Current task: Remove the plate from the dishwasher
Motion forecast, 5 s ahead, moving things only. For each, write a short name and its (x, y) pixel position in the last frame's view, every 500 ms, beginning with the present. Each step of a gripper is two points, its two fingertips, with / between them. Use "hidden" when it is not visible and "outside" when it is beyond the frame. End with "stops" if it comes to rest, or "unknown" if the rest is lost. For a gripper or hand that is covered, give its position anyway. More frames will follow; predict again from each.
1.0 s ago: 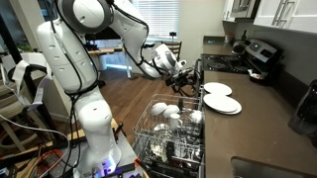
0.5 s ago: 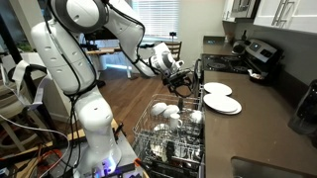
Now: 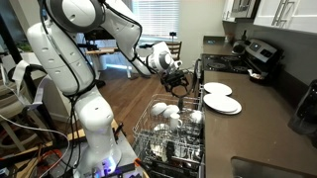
gripper: (187, 91)/(174, 96) (187, 93)/(174, 97) (189, 98)/(176, 99) (193, 98)/(180, 99) (196, 99)/(183, 101) (199, 101)/(186, 102) (201, 101)/(188, 102) (203, 102)/(190, 102) (204, 102)/(190, 103) stops

